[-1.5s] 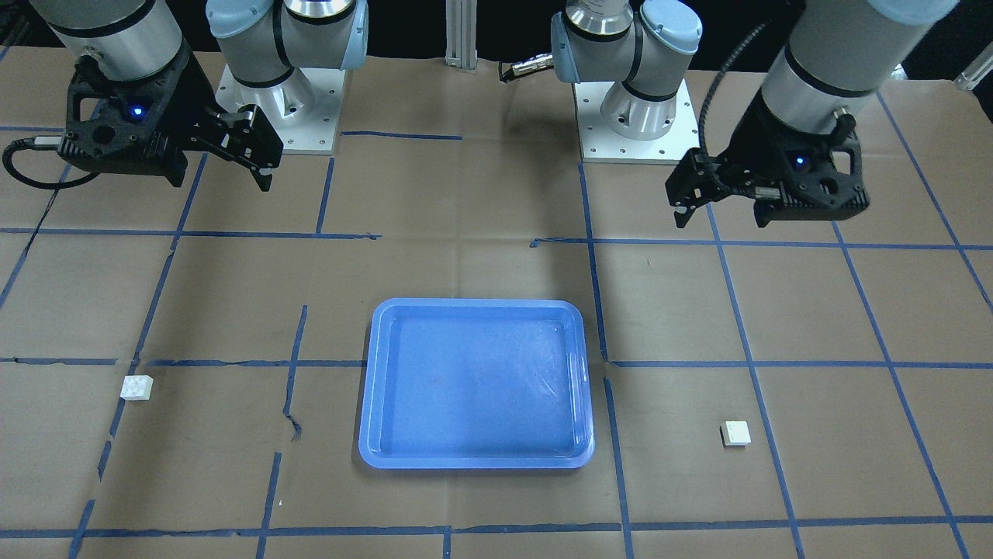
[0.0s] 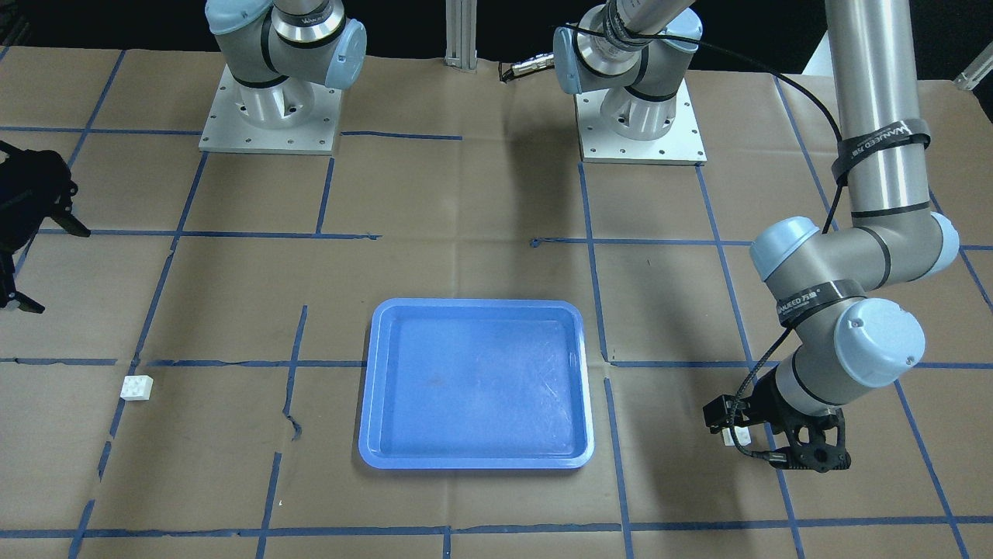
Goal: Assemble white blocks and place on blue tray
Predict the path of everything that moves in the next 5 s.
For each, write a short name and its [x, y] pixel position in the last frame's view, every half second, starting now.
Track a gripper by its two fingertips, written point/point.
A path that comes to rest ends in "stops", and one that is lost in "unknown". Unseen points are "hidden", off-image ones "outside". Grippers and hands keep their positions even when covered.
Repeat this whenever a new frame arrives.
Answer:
small white block: [735, 433] [724, 433] [713, 432] [701, 432] [591, 405] [529, 385] [492, 370] stops
small white block: [137, 388] [137, 388] [137, 388] [137, 388] [137, 388] [137, 388] [137, 388] [137, 393] [153, 394] [178, 394] [203, 394]
robot's left gripper: [768, 428]/[712, 427] [758, 434]/[707, 432] [742, 437]/[721, 436] [704, 436]/[681, 431] [592, 415]/[574, 400] [508, 389]/[502, 368] [489, 380]/[490, 359] [489, 377]/[489, 358] [491, 377]/[488, 357] [494, 387]/[488, 345] [533, 340]/[522, 295]
robot's right gripper: [87, 237]/[42, 305] [66, 279]/[34, 348] [76, 338]/[52, 401] [111, 358]/[93, 416] [134, 352]/[121, 409] [137, 362]/[123, 418] [136, 368]/[122, 421] [137, 379]/[128, 412] [134, 389]/[127, 410] [144, 383]/[136, 407] [205, 383]/[199, 407]

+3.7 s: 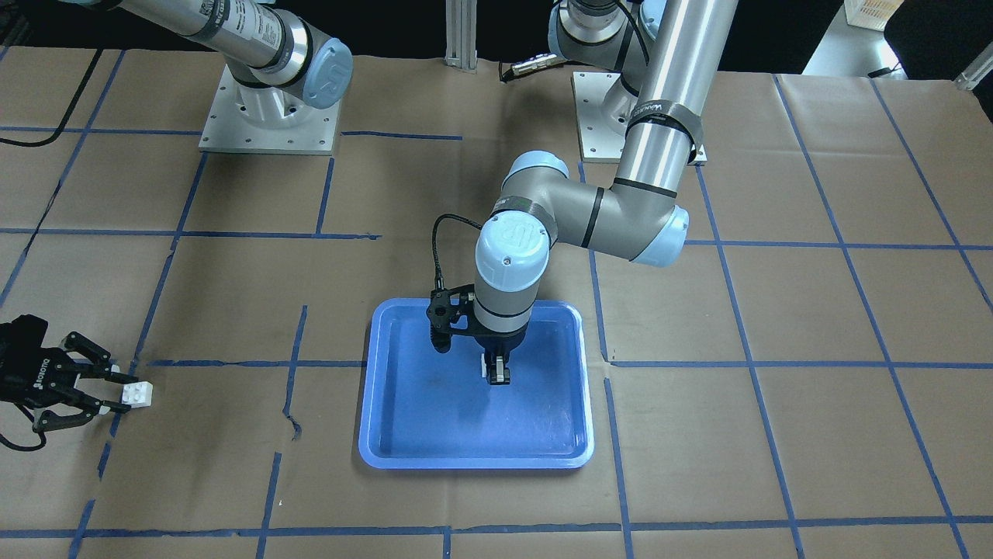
small white block: [137, 394] [162, 394] [187, 394] [237, 395] [340, 398] [401, 386] [441, 365] [458, 363] [464, 370] [467, 365] [469, 362]
robot's left gripper: [490, 377]/[489, 357] [491, 382]/[487, 353] [501, 379]/[494, 336] [558, 311]/[544, 266] [635, 252]/[600, 201] [714, 218]/[642, 184] [735, 200]/[656, 192] [725, 196]/[651, 203] [712, 199]/[638, 204] stops
robot's right gripper: [136, 383]/[129, 410] [132, 388]/[125, 410] [159, 383]/[152, 407] [235, 383]/[230, 408] [337, 385]/[334, 409] [418, 371]/[415, 393] [452, 349]/[451, 369] [455, 355]/[453, 375] [463, 358]/[461, 378] [465, 355]/[462, 375] [471, 349]/[468, 369]

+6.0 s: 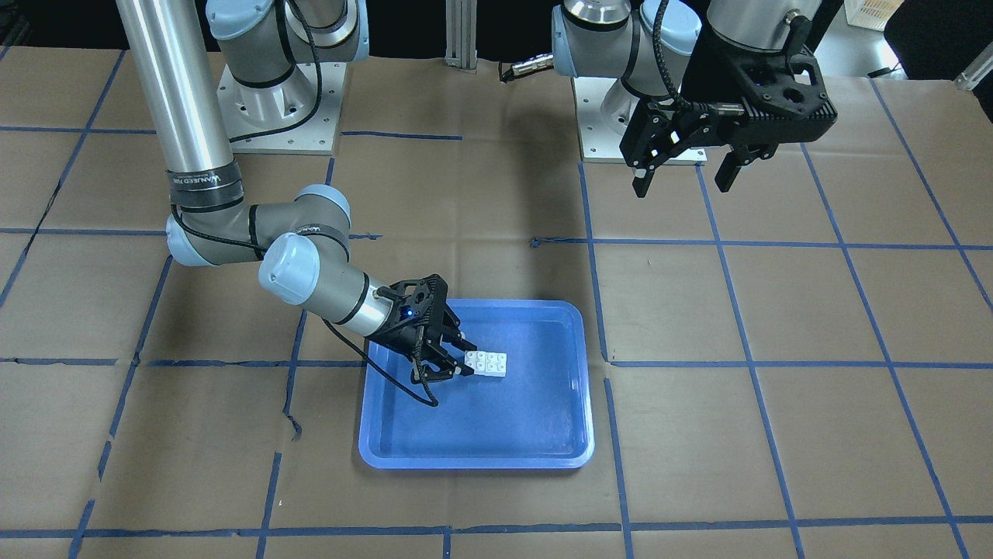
robot's right gripper: [473, 351]/[471, 371] [473, 352]/[470, 371] [473, 351]/[470, 371] [473, 349]/[470, 373] [473, 347]/[467, 378] [455, 351]/[428, 404] [416, 334]/[367, 377] [338, 317]/[274, 346] [269, 269]/[194, 279] [268, 203]/[188, 200] [266, 205]/[187, 200]

